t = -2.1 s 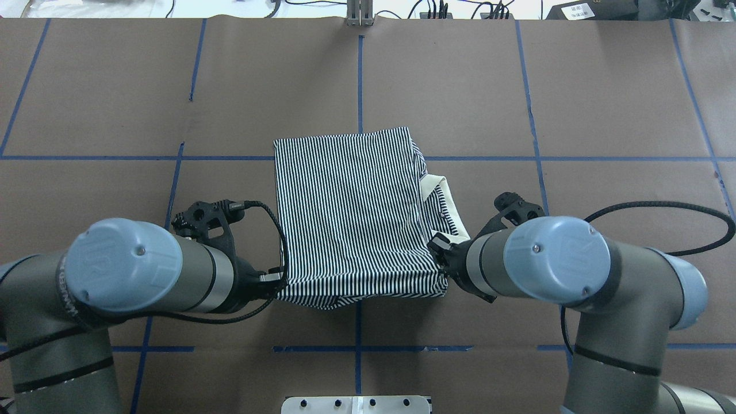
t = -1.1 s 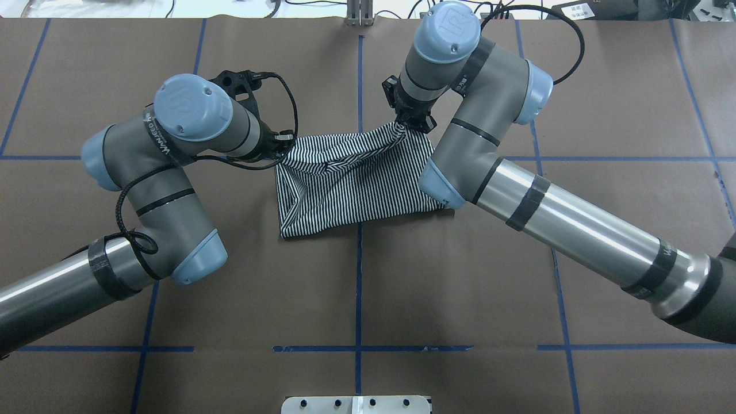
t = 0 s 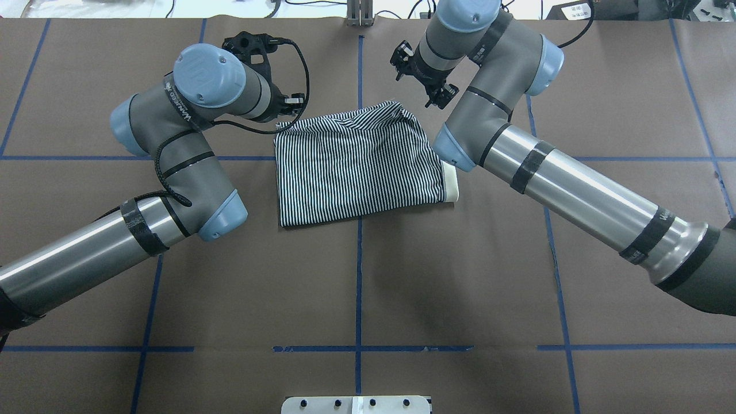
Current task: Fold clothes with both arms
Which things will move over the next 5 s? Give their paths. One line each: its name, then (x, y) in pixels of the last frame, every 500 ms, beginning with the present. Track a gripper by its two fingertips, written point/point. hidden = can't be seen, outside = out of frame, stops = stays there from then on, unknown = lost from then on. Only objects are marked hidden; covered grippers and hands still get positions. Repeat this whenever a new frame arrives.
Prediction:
robot's left gripper: (275, 113)/(295, 112) (311, 140)/(311, 140) (323, 145)/(323, 145) (306, 121)/(306, 121) (285, 94)/(285, 94) (233, 70)/(234, 70) (143, 47)/(145, 48) (12, 5)/(33, 15) outside outside outside
robot's right gripper: (400, 81)/(425, 104) (379, 96)/(409, 122) (389, 132)/(393, 135) (395, 130)/(395, 130) (409, 108)/(409, 108) (475, 76)/(475, 76) (594, 66)/(611, 72) (714, 76)/outside outside outside outside

